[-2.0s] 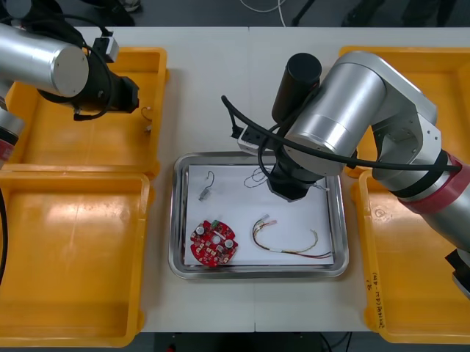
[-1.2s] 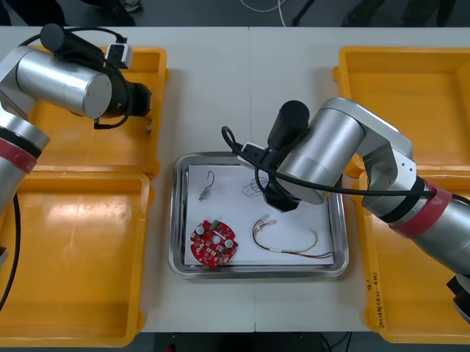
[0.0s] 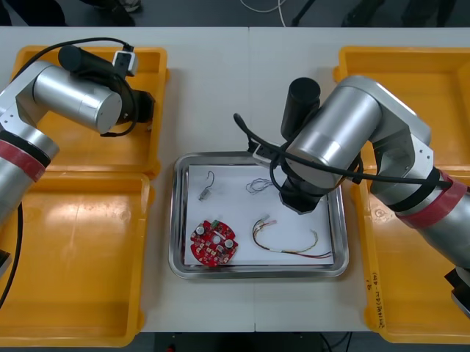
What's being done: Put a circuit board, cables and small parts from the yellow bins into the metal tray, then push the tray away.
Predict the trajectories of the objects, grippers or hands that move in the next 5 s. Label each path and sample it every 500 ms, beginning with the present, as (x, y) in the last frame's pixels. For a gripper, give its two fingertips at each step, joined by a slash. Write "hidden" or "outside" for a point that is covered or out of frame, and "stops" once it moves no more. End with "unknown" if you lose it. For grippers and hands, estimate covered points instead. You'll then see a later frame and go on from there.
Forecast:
small silver motor with wire: (147, 122) (150, 121) (150, 121) (148, 123) (130, 123) (101, 126) (96, 129) (94, 131) (94, 131) (94, 131) hidden
left gripper: (151, 117)/(143, 117) (152, 119)/(148, 119) (151, 118)/(148, 118) (144, 116)/(141, 116) (124, 113)/(121, 113) (95, 116)/(92, 116) (94, 119)/(90, 119) (95, 117)/(88, 119) (98, 119)/(84, 121) (98, 133)/(81, 135) (105, 133)/(90, 137)
right gripper: (281, 193)/(301, 203) (287, 153)/(309, 166) (300, 118)/(325, 129) (368, 106)/(395, 113) (424, 116)/(450, 123) (458, 142)/(469, 148) outside outside outside outside outside

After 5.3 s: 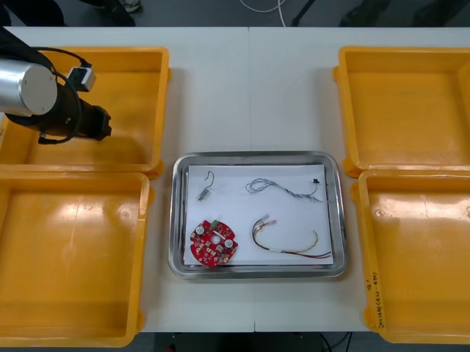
left gripper: (109, 133)/(95, 138) (111, 135)/(98, 139) (109, 136)/(101, 140) (105, 138)/(98, 141) (100, 140)/(96, 142) (94, 132)/(90, 134) (108, 129)/(104, 131) (147, 141)/(144, 143) (197, 161)/(193, 163) (228, 176)/(224, 178) (231, 182)/(227, 185)

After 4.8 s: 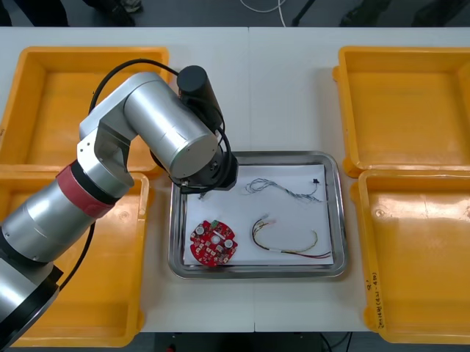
left gripper: (230, 181)/(226, 183) (233, 184)/(229, 186) (236, 183)/(226, 189) (232, 176)/(216, 182) (192, 155)/(165, 160) (144, 138)/(113, 140) (101, 124)/(71, 124) (77, 127)/(47, 128) (62, 143)/(33, 144) (47, 158)/(19, 160) (43, 165)/(14, 166)
right gripper: outside outside outside outside outside outside (461, 172)/(469, 177) (432, 178)/(444, 184) (382, 189)/(401, 196) (333, 200)/(358, 207) (288, 228)/(315, 235)

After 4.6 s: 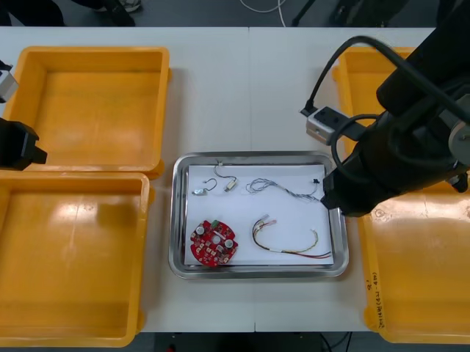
small silver motor with wire: (227, 179) (227, 179) (227, 179) (227, 179) (227, 179) (227, 179) (227, 179) (227, 179) (227, 179) (226, 175) (223, 163)
small gray part with hooked wire: (203, 188) (203, 188) (203, 188) (203, 188) (203, 188) (203, 188) (203, 188) (203, 188) (203, 188) (203, 184) (200, 171)
gray twisted cable: (283, 188) (283, 188) (283, 188) (283, 188) (283, 188) (283, 188) (283, 188) (283, 188) (283, 188) (281, 185) (278, 174)
metal tray: (258, 215) (258, 215) (258, 215) (258, 215) (258, 215) (258, 215) (258, 215) (258, 215) (258, 214) (257, 210) (252, 197)
red round circuit board: (214, 243) (214, 243) (214, 243) (214, 243) (214, 243) (214, 243) (214, 243) (214, 243) (214, 243) (212, 238) (208, 224)
red, black and yellow cable: (287, 240) (287, 240) hidden hidden hidden (287, 240) (287, 240) (287, 240) (287, 240) (286, 236) (280, 223)
right gripper: (323, 202)/(350, 210) (280, 235)/(307, 242) (259, 253)/(286, 259) (254, 261)/(279, 266) (250, 270)/(273, 273) (251, 274)/(273, 276) (249, 274)/(271, 276) (246, 277)/(268, 279) (245, 277)/(267, 278) (244, 273)/(266, 274) (239, 259)/(261, 260)

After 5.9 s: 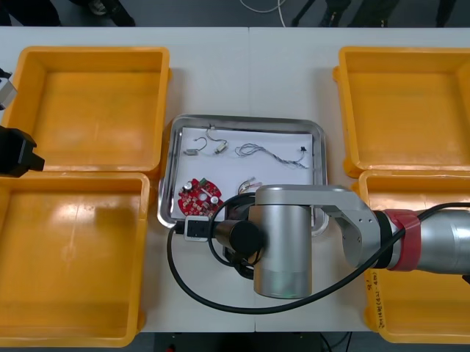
small silver motor with wire: (218, 142) (218, 125) (218, 109) (220, 96) (223, 83) (225, 72) (229, 65) stops
small gray part with hooked wire: (195, 148) (194, 129) (195, 113) (198, 99) (202, 86) (205, 75) (209, 68) stops
gray twisted cable: (271, 155) (269, 139) (268, 123) (270, 109) (271, 94) (274, 83) (278, 76) stops
metal tray: (244, 175) (241, 155) (240, 138) (242, 123) (245, 107) (248, 96) (251, 89) stops
red round circuit board: (201, 199) (198, 179) (198, 160) (202, 145) (205, 130) (209, 118) (213, 110) stops
red, black and yellow cable: (270, 200) (267, 182) (265, 165) (268, 149) (270, 134) (273, 122) (276, 115) (277, 113) (277, 113) (278, 113) hidden
right gripper: (231, 233)/(253, 235) (228, 211)/(250, 214) (228, 191)/(249, 194) (233, 174)/(253, 177) (237, 157)/(257, 160) (241, 144)/(261, 146) (245, 136)/(264, 139) (245, 134)/(264, 137) (245, 133)/(264, 136) (245, 133)/(264, 136) (243, 145)/(265, 149)

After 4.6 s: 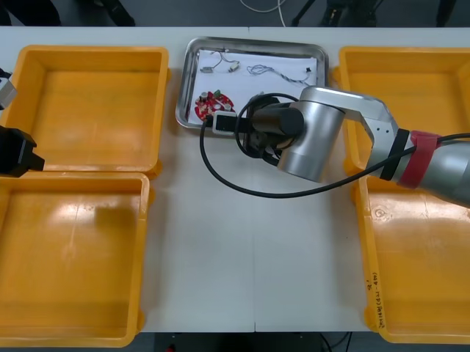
right gripper: (245, 133)/(264, 136) (243, 149)/(265, 153) (268, 172)/(293, 179) (302, 190)/(330, 200) (349, 179)/(378, 186) (393, 170)/(421, 174) (429, 168)/(448, 172) (459, 168)/(469, 173) (468, 176)/(469, 181) stops

